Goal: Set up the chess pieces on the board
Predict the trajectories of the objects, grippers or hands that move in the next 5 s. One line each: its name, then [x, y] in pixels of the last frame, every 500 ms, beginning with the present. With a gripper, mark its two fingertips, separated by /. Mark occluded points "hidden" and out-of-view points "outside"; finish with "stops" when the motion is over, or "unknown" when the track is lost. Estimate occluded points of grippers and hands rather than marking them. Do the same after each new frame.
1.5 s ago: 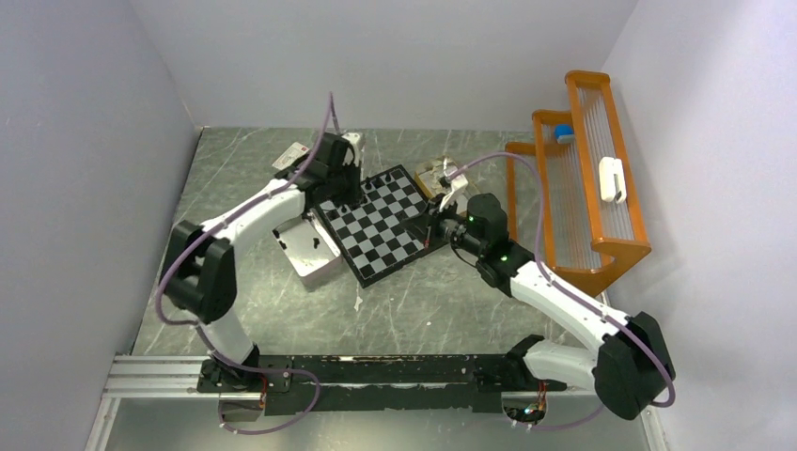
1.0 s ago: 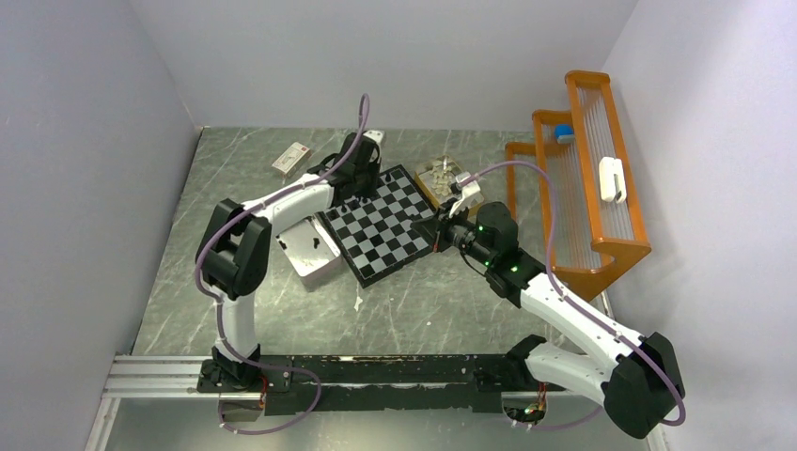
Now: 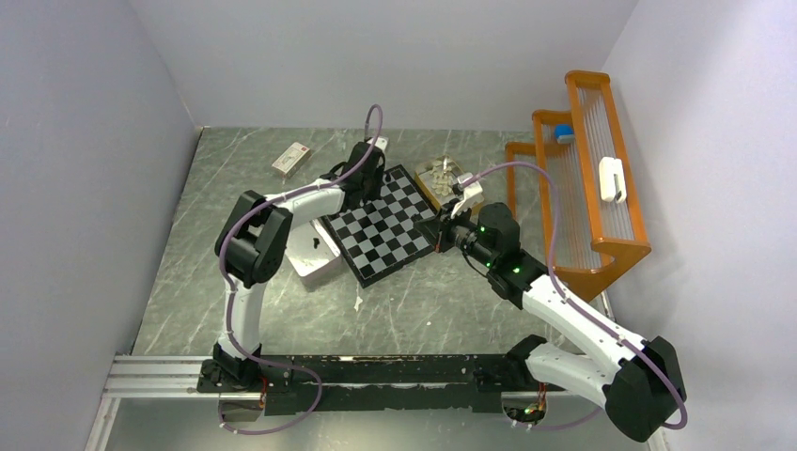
black chess pawn: [416, 224] [416, 224] [416, 224] [413, 225] [409, 225] [409, 225] [408, 225] [408, 225] [405, 227] [397, 215] hidden
robot's left gripper: [377, 189]/[378, 189] [377, 193]/[378, 193] [374, 192]/[378, 193] [370, 193]/[380, 195] [373, 167]/[383, 169] [363, 192]/[365, 192] [363, 195]/[364, 195] [364, 199]/[365, 199] [363, 200]/[366, 201] [374, 184]/[380, 186] [307, 197]/[317, 200]
robot's right gripper: [417, 222]/[417, 222] [417, 222]/[418, 222] [417, 222]/[418, 222] [415, 224]/[416, 224] [411, 227]/[412, 227] [410, 228]/[410, 228] [409, 229]/[409, 229] [409, 229]/[409, 229] [408, 230]/[409, 229] [400, 220]/[400, 220] [395, 189]/[395, 189]

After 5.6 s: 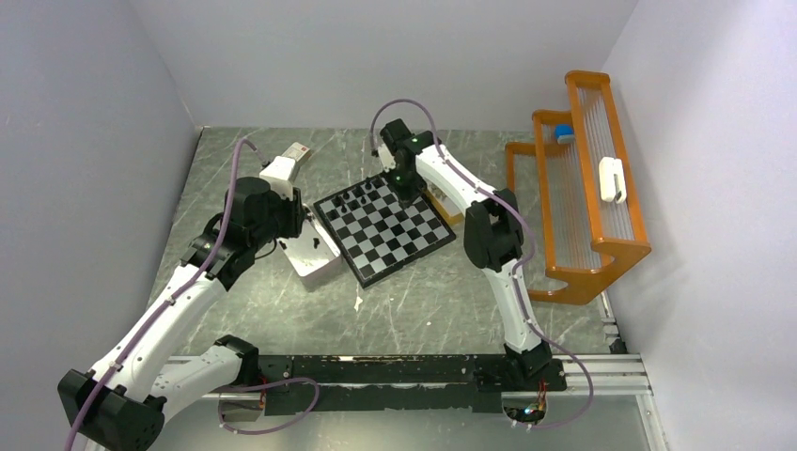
robot's right gripper: [404, 207]/[405, 207] [403, 216]/[405, 215] [402, 217]/[406, 214] [399, 219]/[405, 215] [398, 217]/[404, 214] [399, 212]/[401, 212] [394, 182]/[396, 181] [388, 181]/[390, 181] [384, 185]/[385, 184] [380, 186]/[383, 185] [379, 189]/[384, 187]

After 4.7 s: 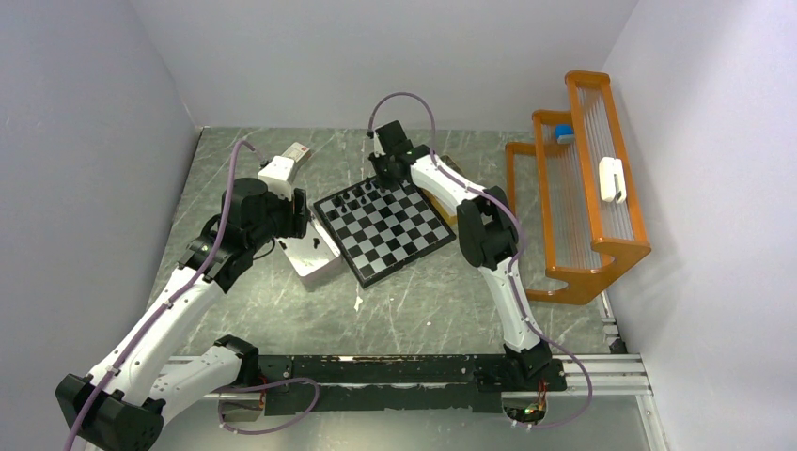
robot's left gripper: [287, 206]/[309, 212] [287, 206]/[309, 212] [286, 206]/[309, 212] [287, 206]/[314, 213] [299, 223]/[317, 224] [309, 241]/[318, 241] [313, 242]/[321, 241] [316, 243]/[319, 243] [314, 243]/[320, 243] [316, 243]/[318, 243] [320, 239]/[321, 239]
robot's right gripper: [380, 187]/[383, 186] [378, 187]/[384, 185] [379, 186]/[383, 184] [378, 178]/[394, 172] [390, 197]/[421, 185] [398, 200]/[430, 194] [394, 197]/[425, 190] [393, 199]/[424, 191] [389, 202]/[418, 193] [386, 204]/[414, 193] [374, 215]/[393, 207]

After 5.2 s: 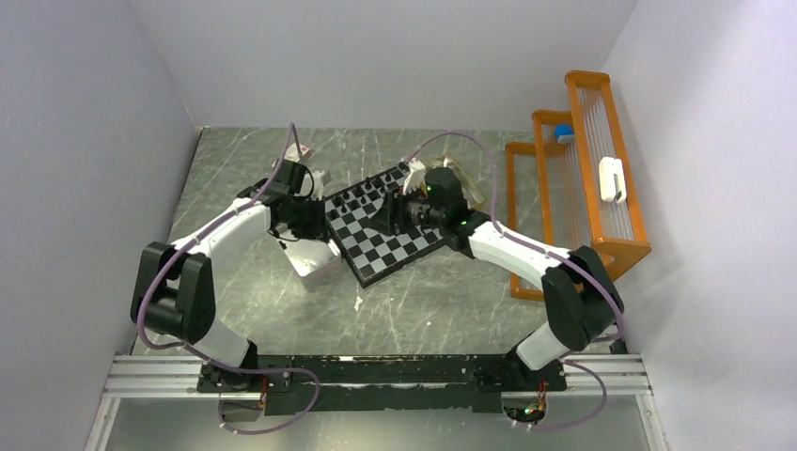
black chess piece: [329, 240] [344, 238] [349, 245] [351, 245] [351, 245] [354, 236] [356, 228] [358, 223] [359, 222] stops
robot's left gripper: [328, 239]/[329, 239] [345, 239]/[346, 239] [350, 248]/[351, 248] [352, 248]/[352, 248] [351, 247]/[353, 247] [350, 240]/[355, 239] [351, 226]/[355, 226] [350, 220]/[357, 220] [352, 220]/[358, 221] [358, 220]/[359, 220] [360, 217]/[363, 217]
robot's right gripper: [366, 224]/[378, 218] [357, 250]/[362, 231] [350, 257]/[349, 231] [348, 253]/[347, 240] [349, 248]/[349, 242] [348, 242]/[349, 236] [350, 230]/[353, 225] [352, 228]/[354, 223] [354, 224]/[357, 220] [356, 222]/[359, 218] [359, 220]/[362, 216]

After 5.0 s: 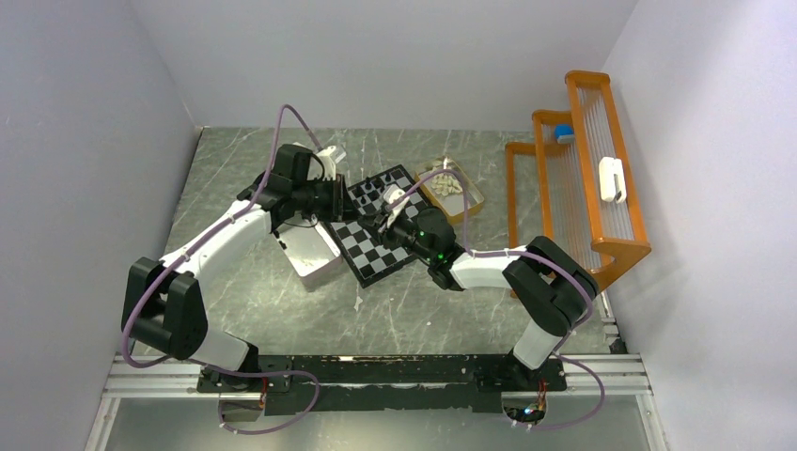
black chess piece: [362, 217] [367, 212] [372, 203] hidden hidden hidden hidden hidden hidden hidden hidden
robot's left gripper: [360, 217]/[363, 218] [368, 218]/[369, 219] [379, 191]/[379, 191] [392, 182]/[393, 182] [398, 184]/[399, 184] stops
robot's right gripper: [359, 220]/[362, 216] [357, 225]/[369, 211] [374, 233]/[401, 213] [408, 224]/[442, 211] stops

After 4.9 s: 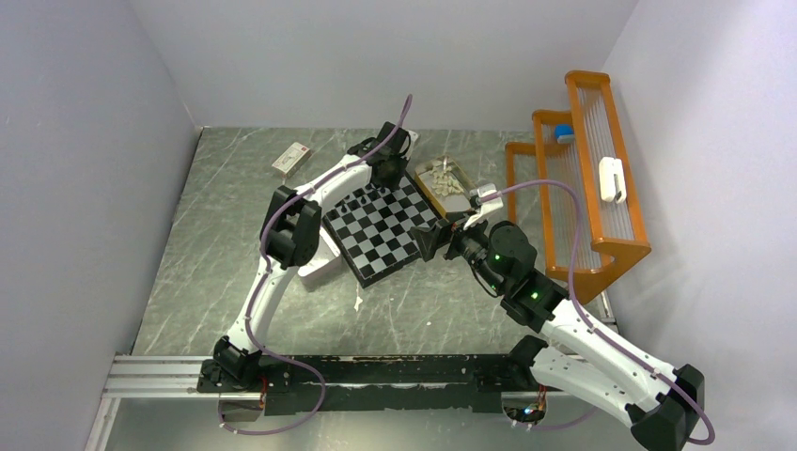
robot's left gripper: [396, 185]/[399, 187] [395, 185]/[399, 186] [394, 182]/[401, 185] [394, 166]/[403, 170] [329, 173]/[351, 175] [294, 212]/[303, 209] [302, 220]/[307, 217] [304, 218]/[308, 215] [302, 218]/[306, 215] [302, 219]/[306, 216] [301, 224]/[304, 222]

